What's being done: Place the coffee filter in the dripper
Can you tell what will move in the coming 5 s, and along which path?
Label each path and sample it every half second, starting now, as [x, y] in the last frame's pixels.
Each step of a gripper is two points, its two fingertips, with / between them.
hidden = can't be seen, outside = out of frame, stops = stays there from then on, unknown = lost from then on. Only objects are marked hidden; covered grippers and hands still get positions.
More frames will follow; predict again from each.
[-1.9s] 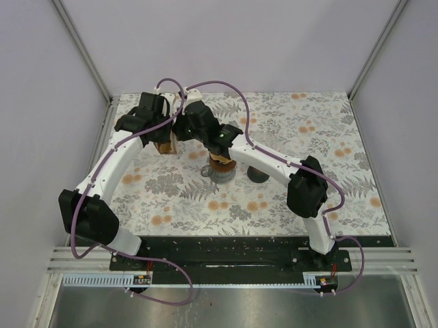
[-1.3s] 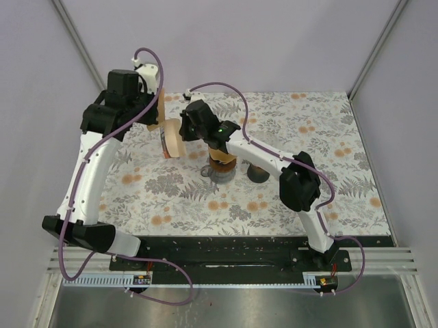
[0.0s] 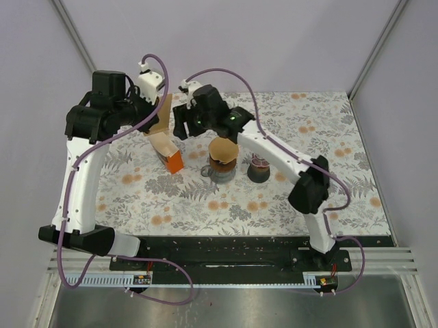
brown paper coffee filter: [159, 115] [201, 139] [218, 150] [221, 152] [222, 153] [232, 135] [247, 118] [253, 122] [259, 125] [258, 130] [258, 133]
robot's left gripper: [159, 119]/[159, 119] [196, 144]/[196, 144] [209, 152]/[209, 152] [211, 153]/[211, 153] [212, 154]/[212, 154] [212, 140]/[213, 161] [219, 115]/[236, 128] [238, 119]/[257, 119] [243, 122]/[255, 121] [237, 115]/[255, 112] [243, 131]/[254, 128]
robot's right gripper: [175, 133]/[189, 127] [216, 121]/[233, 105] [227, 135]/[234, 120] [222, 137]/[224, 126] [214, 142]/[215, 138] [225, 130]/[225, 130] [262, 110]/[262, 110] [264, 115]/[264, 115] [263, 121]/[263, 121] [262, 128]/[262, 128] [262, 130]/[262, 130]

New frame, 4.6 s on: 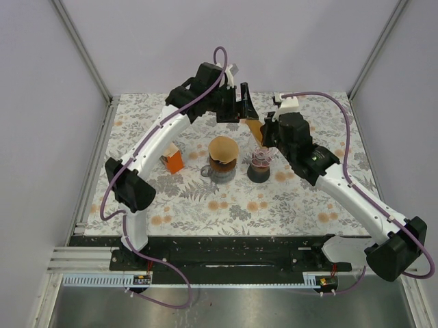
brown paper coffee filter: [257, 132] [259, 133] [257, 133] [261, 137] stops
robot's left gripper: [239, 120]/[257, 117] [244, 133]/[252, 131] [247, 134]/[247, 134] [249, 137]/[249, 137] [252, 136]/[252, 136] [252, 135]/[252, 135] [252, 134]/[253, 134] [234, 122]/[251, 128] [176, 107]/[197, 113] [160, 116]/[181, 119] [203, 124]/[218, 130]
robot's right gripper: [262, 128]/[262, 128] [263, 130]/[263, 130] [265, 128]/[265, 128] [272, 133]/[272, 133] [259, 126]/[273, 124] [256, 135]/[256, 135] [260, 145]/[260, 145] [261, 145]/[261, 145] [258, 151]/[258, 151] stops

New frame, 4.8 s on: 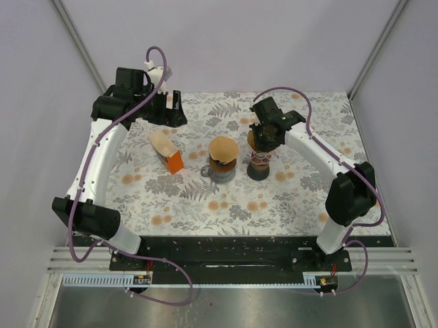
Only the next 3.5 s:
robot's left gripper: [168, 117]/[188, 121] [231, 139]/[244, 141] [242, 135]/[250, 134] [246, 138]/[250, 138] [245, 138]/[249, 138] [243, 133]/[252, 134] [211, 101]/[232, 105] [110, 113]/[134, 107]
robot's right gripper: [259, 152]/[259, 152] [258, 152]/[258, 152] [258, 152]/[258, 152] [257, 150]/[257, 150] [260, 140]/[260, 140] [267, 131]/[267, 131] [296, 106]/[315, 108] [321, 121]/[343, 129]

